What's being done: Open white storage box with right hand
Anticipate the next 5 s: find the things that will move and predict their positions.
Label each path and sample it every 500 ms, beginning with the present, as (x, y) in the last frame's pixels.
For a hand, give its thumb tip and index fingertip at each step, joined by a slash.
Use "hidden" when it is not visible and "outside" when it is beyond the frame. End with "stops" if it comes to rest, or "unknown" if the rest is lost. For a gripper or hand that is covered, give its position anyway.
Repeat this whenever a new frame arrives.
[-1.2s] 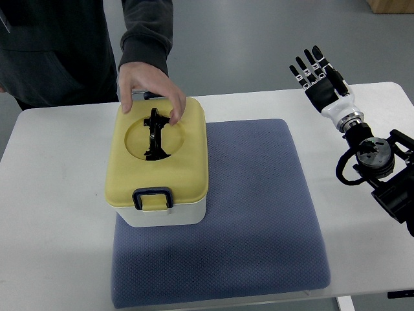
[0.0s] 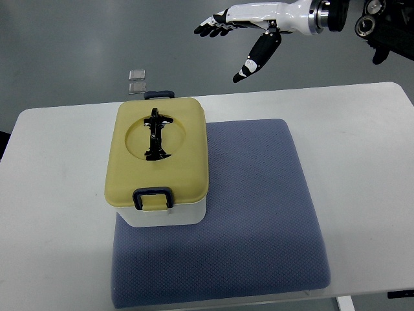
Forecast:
yellow lid with black handle: (157, 152) (157, 152) (157, 152) (157, 152) (153, 148) (178, 121) (255, 84) (300, 119) (288, 161) (277, 174) (277, 174)
white and black robot hand: (234, 81)/(195, 32) (202, 106)/(138, 81) (188, 126)/(126, 104) (173, 137)/(126, 125) (160, 128)/(137, 128) (190, 92)/(170, 94) (272, 51)/(251, 51) (314, 94)/(296, 93) (302, 141)/(285, 142) (295, 135)/(277, 122) (308, 84)/(285, 38)

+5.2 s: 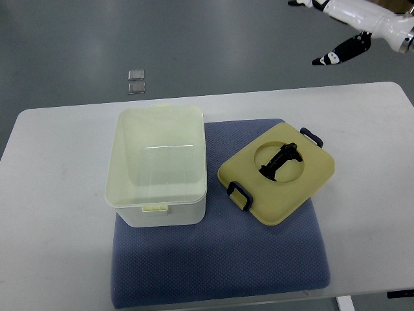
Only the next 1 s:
white and black robot hand: (313, 63)/(289, 3) (373, 11)/(341, 0) (359, 71)/(327, 24)

